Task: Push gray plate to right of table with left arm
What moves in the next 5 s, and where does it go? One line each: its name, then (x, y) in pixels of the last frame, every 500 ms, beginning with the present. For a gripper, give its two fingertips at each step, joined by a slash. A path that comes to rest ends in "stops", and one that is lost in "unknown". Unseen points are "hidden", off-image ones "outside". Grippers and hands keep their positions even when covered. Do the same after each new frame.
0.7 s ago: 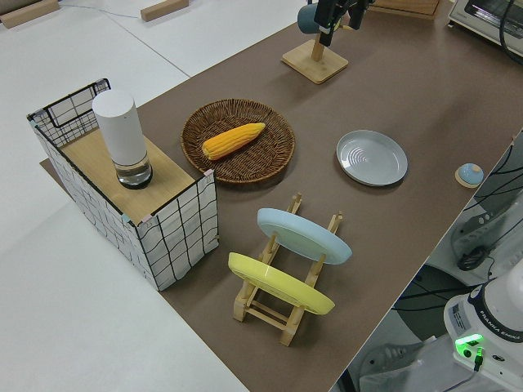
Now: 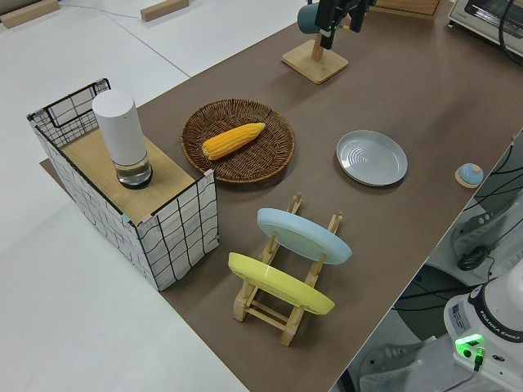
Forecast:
black robot gripper: (325, 48)/(355, 31) (330, 73)/(358, 54) (334, 98)/(360, 77) (338, 123)/(362, 101) (342, 148)/(364, 126) (349, 178)/(368, 154) (354, 188)/(371, 164) (358, 188)/(372, 166) (361, 187)/(373, 167) (363, 185)/(370, 173) (364, 184)/(367, 179)

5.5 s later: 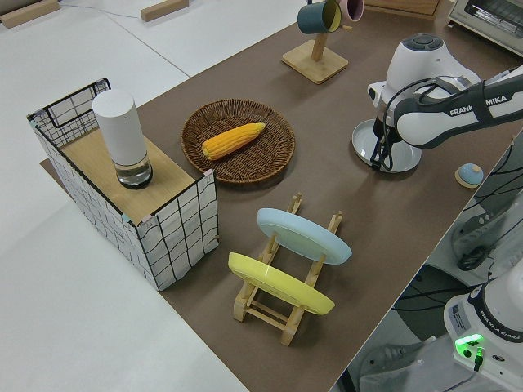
gray plate: (387, 145) (403, 134) (410, 123) (418, 112) (425, 105) (428, 100) (430, 94) stops
black robot gripper: (376, 170)/(378, 166) (392, 158)/(394, 154) (402, 146)/(404, 142) (412, 135)/(414, 131) (420, 128)/(423, 123) (426, 125)/(430, 114) (432, 121)/(437, 105) (434, 113)/(440, 95) (434, 100)/(440, 84) (413, 86)/(423, 69) (377, 69)/(395, 51)

